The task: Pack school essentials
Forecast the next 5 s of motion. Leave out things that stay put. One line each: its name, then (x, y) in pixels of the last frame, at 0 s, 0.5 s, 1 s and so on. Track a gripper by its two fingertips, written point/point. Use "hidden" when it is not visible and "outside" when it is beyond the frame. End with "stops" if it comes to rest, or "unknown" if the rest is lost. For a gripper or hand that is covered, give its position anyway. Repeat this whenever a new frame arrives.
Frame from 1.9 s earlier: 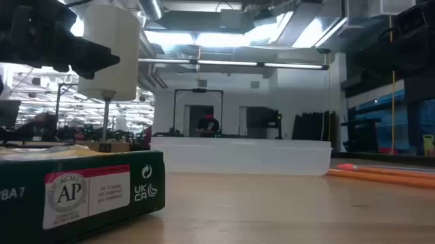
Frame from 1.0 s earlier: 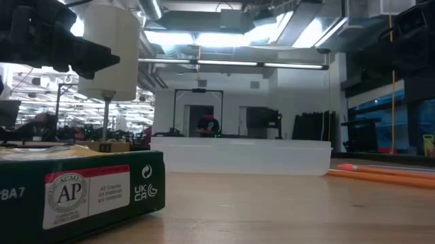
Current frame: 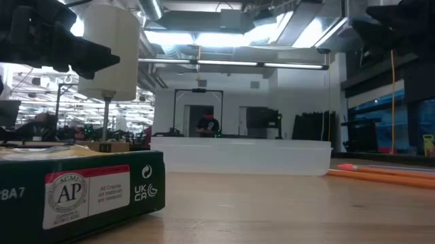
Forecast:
robot's left gripper: (120, 60)/(112, 53) (121, 60)/(113, 53) (121, 43)/(113, 34) outside (133, 1)/outside outside (155, 20)/(157, 10) (155, 26)/(158, 15) (155, 25)/(158, 14) stops
robot's right gripper: (367, 8)/(353, 21) (364, 8)/(351, 21) (358, 20)/(346, 32) outside (326, 7)/(327, 17) (366, 42)/(369, 54) (385, 82)/(396, 90) (394, 98)/(412, 106) outside (413, 132)/(433, 143) (413, 146)/outside

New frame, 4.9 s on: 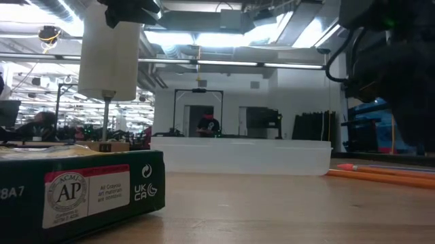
purple pen: (410, 169) (410, 169) (410, 169) (410, 169) (411, 169) (403, 153) (350, 109) (283, 109) (272, 145) (264, 167) (262, 168)
robot's right gripper: (414, 145)/outside (410, 157)/(431, 161) (423, 182)/outside (427, 181)/outside (431, 181)/(434, 180) (430, 161)/(433, 161) (341, 95)/(343, 96) (271, 108)/(274, 110) (260, 123)/(265, 128) (271, 105)/(278, 112) (375, 73)/(383, 78)

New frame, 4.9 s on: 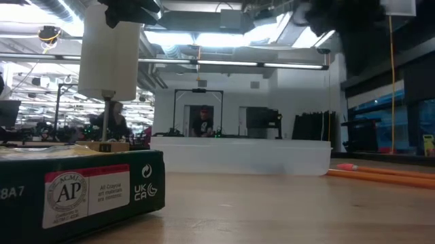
orange pencil with coral eraser: (398, 172) (398, 172) (398, 172) (398, 172) (396, 164) (389, 120) (371, 159) (397, 172) (417, 174) stops
robot's right gripper: (357, 68)/(363, 73) (367, 117)/(378, 123) (362, 154)/(373, 156) (356, 173)/(367, 173) (369, 177)/(370, 177) (357, 132)/(359, 133) (255, 72)/(255, 72) (317, 62)/(317, 62) (372, 108)/(375, 109) (386, 124)/(409, 128) (379, 158)/(413, 162)

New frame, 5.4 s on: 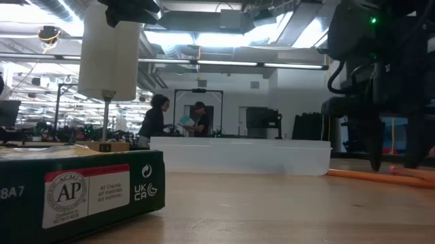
orange pencil with coral eraser: (420, 174) (420, 174) (416, 149) (381, 107) (286, 82) (259, 113) (258, 129) (256, 144) (257, 159) (257, 165) (257, 165)
robot's right gripper: (376, 170)/(410, 174) (388, 173)/(406, 175) (394, 171)/(399, 171) (321, 100)/(324, 101) (238, 71)/(239, 73) (205, 93)/(206, 94) (198, 100)/(200, 105) (188, 93)/(193, 102) (195, 30)/(201, 44) outside (377, 1)/(377, 13)

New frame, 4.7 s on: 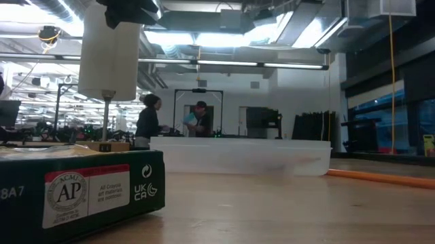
orange pencil with pink eraser: (404, 180) (404, 180) (404, 180) (404, 180) (404, 180) (404, 180) (414, 175) (379, 132) (302, 99) (247, 118) (250, 142)
robot's right gripper: outside (399, 22)/(400, 35) (424, 41)/(426, 61) outside outside outside outside outside (309, 89)/(311, 91) (288, 123)/(290, 124) (289, 121)/(298, 129)

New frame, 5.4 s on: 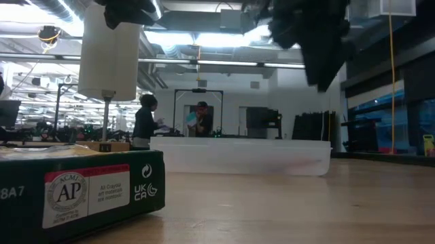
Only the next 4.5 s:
red scissors: hidden hidden hidden hidden hidden hidden hidden (71, 125) (128, 119) (185, 113)
robot's left gripper: (154, 23)/(155, 11) (125, 52)/(128, 41) (78, 90)/(83, 83) (42, 118)/(46, 117) (50, 137)/(52, 137) (46, 162)/(46, 165) (46, 164)/(46, 165) (62, 122)/(62, 122) (144, 89)/(145, 89) (198, 104)/(198, 103)
robot's right gripper: (314, 82)/(324, 87) (373, 47)/(386, 50) (377, 62)/(391, 68) (370, 60)/(383, 68) (359, 53)/(371, 62) (357, 51)/(369, 61) (356, 50)/(367, 60) (356, 50)/(367, 60) (352, 48)/(363, 58) (352, 46)/(363, 57)

